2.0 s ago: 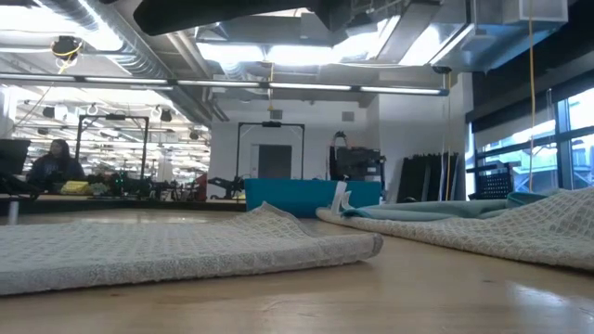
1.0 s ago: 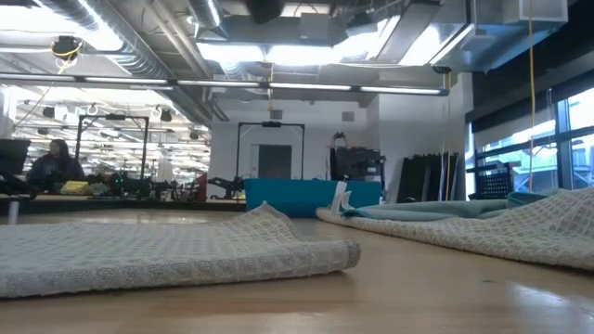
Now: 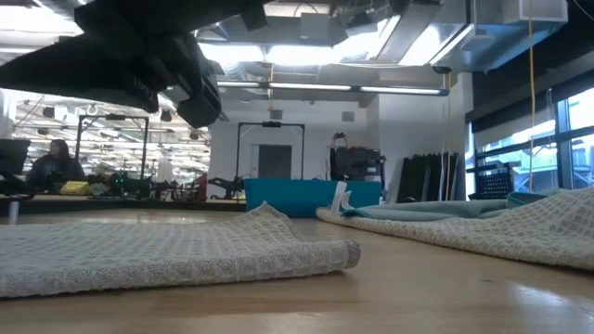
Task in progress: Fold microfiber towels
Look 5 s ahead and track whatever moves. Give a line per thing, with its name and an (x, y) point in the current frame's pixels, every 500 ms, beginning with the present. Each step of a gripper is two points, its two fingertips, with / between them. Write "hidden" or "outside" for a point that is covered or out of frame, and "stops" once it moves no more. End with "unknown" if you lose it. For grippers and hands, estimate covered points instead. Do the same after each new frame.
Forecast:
white waffle-weave towel: (144, 250) (127, 234) (121, 228) (121, 230) (123, 235) (132, 249) (139, 261) (141, 260) (139, 250) (181, 243) (176, 241)
robot's left gripper: outside outside outside outside (29, 38)/(15, 38) outside outside (46, 114)/(4, 99) (140, 158)/(95, 146) (168, 184)/(124, 173) (197, 193)/(159, 187)
robot's right gripper: outside outside/(11, 118) outside outside outside outside outside outside (77, 322)/(85, 318) (287, 254)/(287, 253) (240, 232)/(240, 231)

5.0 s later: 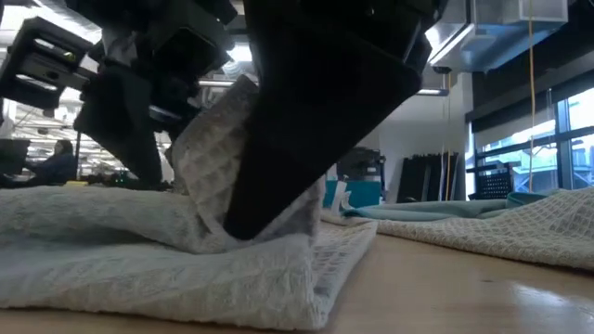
white waffle-weave towel: (176, 241) (171, 243) (172, 241) (177, 235) (184, 224) (191, 213) (194, 210) (191, 219) (190, 224) (187, 227) (186, 230)
robot's left gripper: (197, 193)/(159, 187) (166, 240)/(119, 233) (138, 235)/(86, 226) (151, 238)/(105, 235) (124, 232)/(121, 232) (141, 177)/(141, 177) (157, 160)/(157, 160) (161, 176)/(161, 176) (186, 169)/(186, 169) (181, 192)/(174, 195) (197, 183)/(190, 188)
robot's right gripper: (240, 232)/(240, 231) (224, 226)/(224, 225) (243, 229)/(243, 229) (245, 230)/(246, 229) (249, 232)/(249, 230) (255, 201)/(256, 200) (283, 185)/(283, 184) (293, 216)/(294, 213) (307, 238)/(308, 235) (304, 235)/(306, 232) (303, 239)/(309, 224)

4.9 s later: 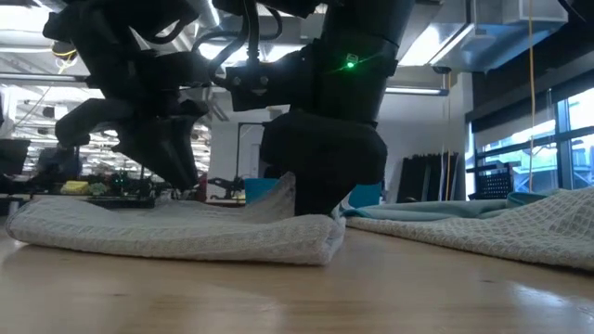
white waffle-weave towel: (186, 230) (186, 232) (184, 233) (184, 233) (184, 233) (184, 233) (184, 232) (186, 228) (193, 219) (211, 191) (228, 167)
robot's left gripper: (196, 184)/(189, 188) (196, 183)/(188, 188) (176, 188)/(166, 193) (141, 160)/(129, 166) (110, 111)/(96, 114) (91, 116)/(73, 118) (69, 127)/(42, 133) (69, 146)/(42, 153) (68, 147)/(42, 153) (48, 169)/(23, 177) (37, 90)/(13, 94)
robot's right gripper: (305, 239)/(309, 230) (327, 220)/(336, 198) (306, 143)/(319, 132) (141, 56)/(199, 87) (223, 183)/(253, 159) (248, 284)/(265, 230) (177, 262)/(207, 215) (184, 256)/(204, 215) (196, 248)/(198, 244) (187, 171)/(188, 170) (226, 118)/(227, 117)

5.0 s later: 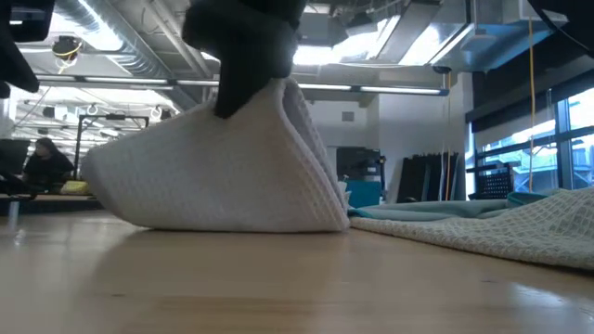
white waffle-weave towel: (228, 167) (265, 141) (289, 132) (298, 135) (307, 166) (311, 175) (308, 161) (301, 151) (298, 150) (303, 151) (303, 152)
robot's left gripper: (37, 90)/(13, 94) (37, 86)/(14, 91) (36, 88)/(13, 92) (64, 110)/(49, 116) (122, 108)/(115, 114) (199, 115)/(198, 121) (266, 76)/(266, 74) (259, 117)/(261, 117) (272, 143)/(275, 145) (267, 131)/(269, 132) (265, 129)/(265, 128)
robot's right gripper: (226, 118)/(227, 117) (267, 81)/(267, 80) (291, 77)/(291, 77) (299, 91)/(299, 91) (309, 159)/(309, 158) (302, 154)/(302, 154) (309, 130)/(309, 130) (299, 122)/(299, 122) (293, 118)/(293, 118) (303, 124)/(303, 124) (304, 126)/(304, 126)

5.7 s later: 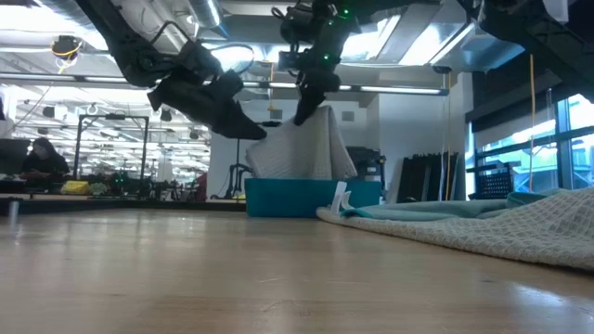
white waffle-weave towel: (303, 153) (298, 151) (302, 153) (305, 155) (315, 160) (315, 167) (312, 173) (314, 187) hidden hidden hidden
robot's left gripper: (265, 137)/(265, 134) (264, 143)/(265, 143) (272, 130)/(272, 130) (284, 121)/(284, 121) (284, 151)/(284, 151) (279, 160)/(279, 160) (278, 162)/(278, 162) (278, 190)/(278, 190) (278, 192)/(278, 193) (281, 191)/(280, 193) (273, 173)/(272, 177)
robot's right gripper: (298, 124)/(298, 124) (291, 120)/(291, 120) (304, 126)/(303, 126) (318, 131)/(318, 131) (323, 133)/(323, 134) (325, 160)/(324, 160) (327, 161)/(327, 162) (325, 179)/(324, 180) (342, 202)/(341, 202) (340, 191)/(338, 191) (326, 161)/(325, 163)

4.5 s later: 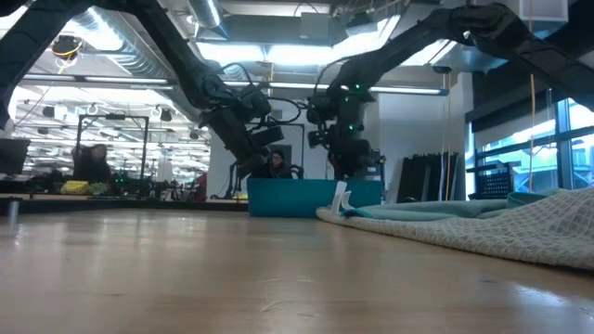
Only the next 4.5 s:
robot's left gripper: (281, 191)/(280, 193) (273, 173)/(272, 177) (257, 128)/(258, 130) (248, 93)/(248, 93) (257, 88)/(255, 86) (268, 68)/(266, 68) (275, 25)/(267, 21) (275, 13)/(268, 9) outside (276, 2)/outside
robot's right gripper: (340, 191)/(338, 191) (326, 161)/(325, 163) (351, 149)/(351, 153) (351, 117)/(355, 120) (416, 139)/(420, 134) (539, 70)/(539, 87) outside outside outside outside

